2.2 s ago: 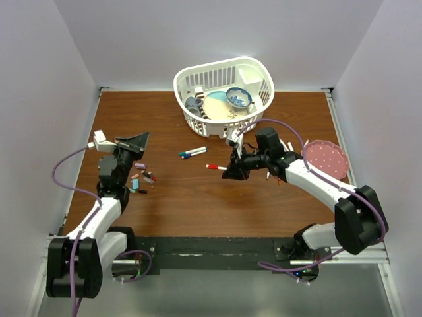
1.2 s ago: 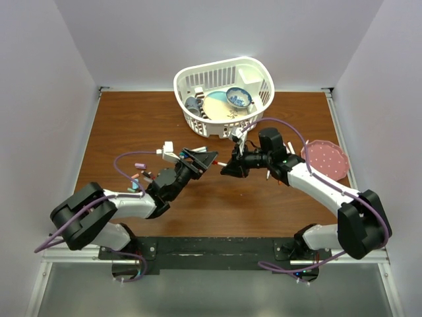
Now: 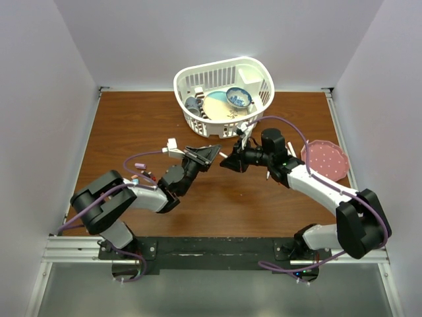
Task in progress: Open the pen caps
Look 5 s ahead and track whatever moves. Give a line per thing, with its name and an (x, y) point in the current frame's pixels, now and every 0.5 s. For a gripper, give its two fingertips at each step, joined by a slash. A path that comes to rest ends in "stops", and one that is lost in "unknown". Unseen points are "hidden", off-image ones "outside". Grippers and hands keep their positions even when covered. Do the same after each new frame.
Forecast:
white barrel of red pen: (226, 157) (225, 161) (227, 165) (239, 165) (245, 165) (259, 165) (278, 166) (281, 169) (283, 169) hidden hidden
robot's left gripper: (219, 145)/(219, 145) (187, 140)/(187, 139) (136, 127)/(136, 125) (150, 172)/(151, 170) (147, 182)/(150, 178) (141, 177)/(150, 166) (147, 160)/(159, 154) (154, 160)/(167, 156) (162, 158)/(172, 157) (174, 139)/(179, 139) (182, 143)/(186, 144)
robot's right gripper: (220, 164)/(221, 163) (207, 160)/(208, 159) (223, 171)/(224, 170) (239, 169)/(239, 168) (242, 173)/(242, 172) (263, 165)/(264, 164) (282, 167)/(283, 166) (282, 170)/(288, 166) (261, 176)/(264, 164) (251, 192)/(250, 176) (252, 192)/(251, 175)

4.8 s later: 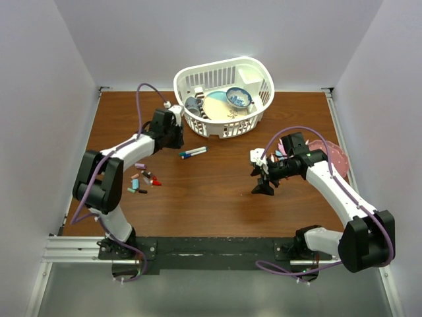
green pen cap: (182, 154) (182, 154) (182, 154) hidden (183, 158) (183, 158) hidden hidden (217, 199) (225, 204) hidden
white barrel of green pen: (195, 151) (195, 151) (195, 150) (194, 150) (193, 151) (193, 151) (191, 149) (209, 169) (228, 190) (236, 196) hidden
blue pen cap: (186, 157) (186, 157) (188, 160) (191, 164) (191, 164) (191, 164) (191, 164) hidden hidden hidden hidden
robot's left gripper: (179, 143)/(183, 143) (185, 147)/(189, 148) (184, 148)/(188, 150) (180, 153)/(185, 155) (179, 164)/(181, 165) (178, 159)/(183, 160) (186, 156)/(187, 156) (177, 157)/(179, 158) (218, 193)/(219, 193) (232, 201)/(232, 201) (230, 191)/(234, 194)
robot's right gripper: (252, 192)/(251, 175) (252, 192)/(251, 175) (252, 192)/(251, 175) (253, 192)/(252, 176) (253, 192)/(252, 177) (253, 192)/(252, 176) (253, 192)/(252, 177) (253, 194)/(251, 178) (245, 201)/(239, 181) (243, 209)/(235, 192) (239, 196)/(238, 195)

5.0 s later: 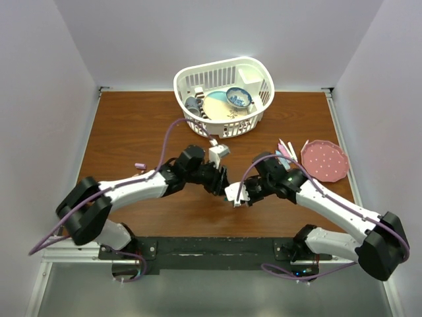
green pen cap: hidden (223, 167) hidden hidden hidden hidden (165, 170) (169, 171) (173, 172) (173, 172) hidden
white barrel of green pen: hidden (234, 174) (232, 170) (222, 164) (227, 172) (245, 171) (265, 166) (280, 165) (286, 169) (286, 172) (286, 172)
robot's left gripper: (229, 188)/(234, 193) (218, 159)/(230, 160) (221, 156)/(227, 153) (220, 151)/(220, 151) (132, 108)/(132, 108) (160, 168)/(160, 167) (158, 175)/(163, 172) (154, 167)/(161, 163) (165, 165)/(175, 163) (179, 167)/(192, 169) (185, 161)/(193, 164)
robot's right gripper: (238, 196)/(238, 194) (231, 178)/(231, 176) (227, 168)/(227, 166) (224, 167)/(224, 165) (222, 179)/(222, 178) (249, 165)/(250, 163) (263, 168)/(264, 167) (281, 163)/(282, 162) (281, 167)/(285, 165) (268, 169)/(275, 162) (264, 173)/(268, 165)

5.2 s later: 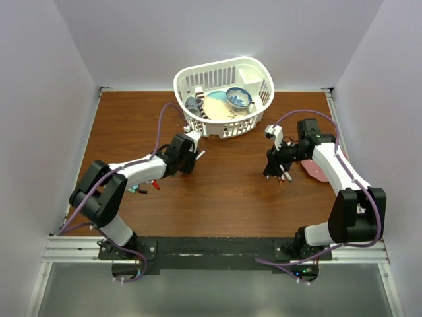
blue pen cap: hidden hidden hidden (231, 213) hidden (232, 201) (220, 172) (217, 168) (217, 167) (216, 167) (190, 141)
white barrel of blue pen: (198, 157) (214, 174) (230, 192) (243, 207) hidden (245, 198) (233, 178) (229, 176) stops
robot's left gripper: (185, 164)/(191, 167) (191, 165)/(192, 165) (208, 189)/(208, 189) (233, 212)/(233, 212) (237, 214)/(237, 214) (225, 190)/(230, 194) (212, 169)/(220, 169) (219, 170)/(223, 168) (217, 162)/(222, 160) (221, 161)/(224, 160) (213, 150)/(214, 150)
robot's right gripper: (264, 173)/(268, 166) (263, 174)/(267, 167) (260, 202)/(256, 180) (252, 216)/(244, 199) (244, 209)/(244, 209) (240, 200)/(240, 199) (225, 177)/(225, 176) (224, 174)/(224, 174) (222, 174)/(222, 174) (221, 173)/(222, 173) (219, 170)/(219, 170)

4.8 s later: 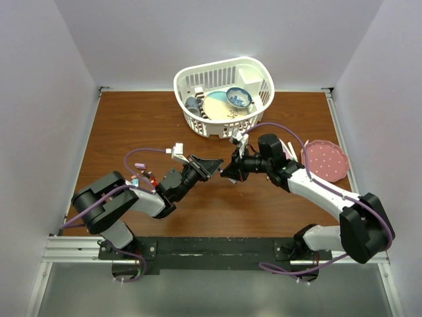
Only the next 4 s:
blue pen cap: (216, 166) (166, 118) hidden hidden (152, 187) stops
white barrel of blue pen: (228, 176) (229, 177) (243, 170) (254, 165) (275, 158) (287, 159) (286, 167) (286, 170) (286, 171)
robot's left gripper: (222, 160)/(222, 159) (158, 104)/(158, 103) (153, 152)/(154, 151) (149, 181)/(150, 180) (142, 183)/(148, 176) (145, 158)/(162, 152) (153, 154)/(171, 154) (154, 155)/(172, 155) (141, 135)/(164, 138)
robot's right gripper: (221, 173)/(221, 173) (221, 176)/(221, 176) (241, 161)/(242, 161) (251, 161)/(251, 161) (262, 156)/(262, 156) (283, 158)/(283, 158) (281, 167)/(283, 167) (280, 168)/(284, 167) (293, 138)/(315, 129)

